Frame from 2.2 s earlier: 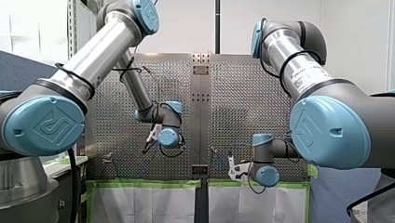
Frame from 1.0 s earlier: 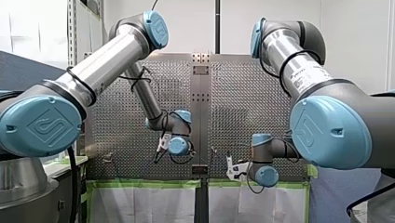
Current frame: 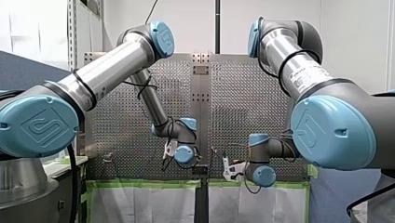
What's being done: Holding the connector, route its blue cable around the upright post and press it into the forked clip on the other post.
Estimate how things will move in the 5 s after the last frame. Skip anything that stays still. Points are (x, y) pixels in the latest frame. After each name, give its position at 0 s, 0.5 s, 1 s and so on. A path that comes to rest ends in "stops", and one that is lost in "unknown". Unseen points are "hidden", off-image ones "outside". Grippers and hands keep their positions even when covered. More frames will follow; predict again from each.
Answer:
robot's left gripper: (193, 151) (194, 151) (196, 152) (197, 157) (199, 159) (197, 159) (197, 155) (198, 155) (200, 155) (203, 153) (204, 149)
robot's right gripper: (239, 166) (237, 166) (235, 167) (233, 166) (233, 166) (233, 166) (233, 166) (235, 162) (242, 157) (248, 155) (252, 154)

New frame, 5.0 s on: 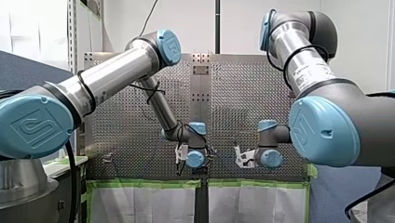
thin blue cable with connector: (179, 145) (179, 147) (177, 149) (174, 150) (171, 151) (170, 151) (169, 152) stops
robot's left gripper: (204, 149) (198, 151) (196, 151) (195, 149) (192, 146) (189, 145) (187, 145) (187, 145) (187, 145) (186, 149) (190, 147)
robot's right gripper: (252, 154) (257, 156) (259, 154) (261, 153) (261, 147) (262, 142) (261, 138) (262, 142) (264, 147) stops

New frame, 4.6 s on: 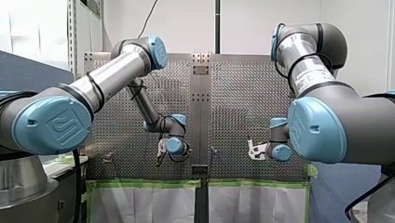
robot's left gripper: (186, 150) (190, 149) (184, 159) (189, 160) (197, 156) (204, 157) (211, 155) (215, 155) (213, 155) (216, 150) (211, 152)

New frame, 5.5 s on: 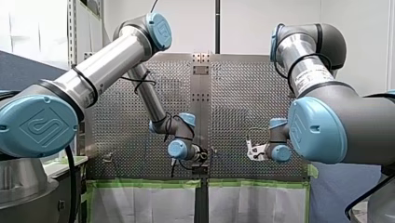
robot's left gripper: (206, 156) (200, 156) (196, 155) (197, 151) (203, 153) (205, 153) (205, 153) (206, 150) (206, 139) (202, 132) (197, 127)

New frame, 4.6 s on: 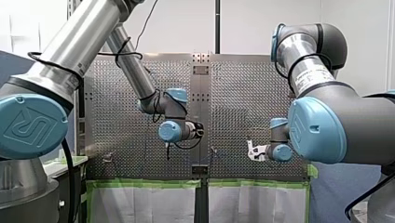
thin blue cable with connector: (172, 156) (172, 156) (173, 155) (179, 153) (193, 152) (196, 151) (199, 150) (203, 150) (209, 149) (214, 149) (217, 149)
robot's left gripper: (201, 130) (195, 126) (187, 120) (174, 117) (170, 121) (172, 118) (168, 122) (164, 124) stops
robot's right gripper: (261, 150) (261, 150) (259, 151) (262, 150) (263, 145) (261, 137) (265, 123) (267, 108) (277, 91) (288, 79) (296, 86)

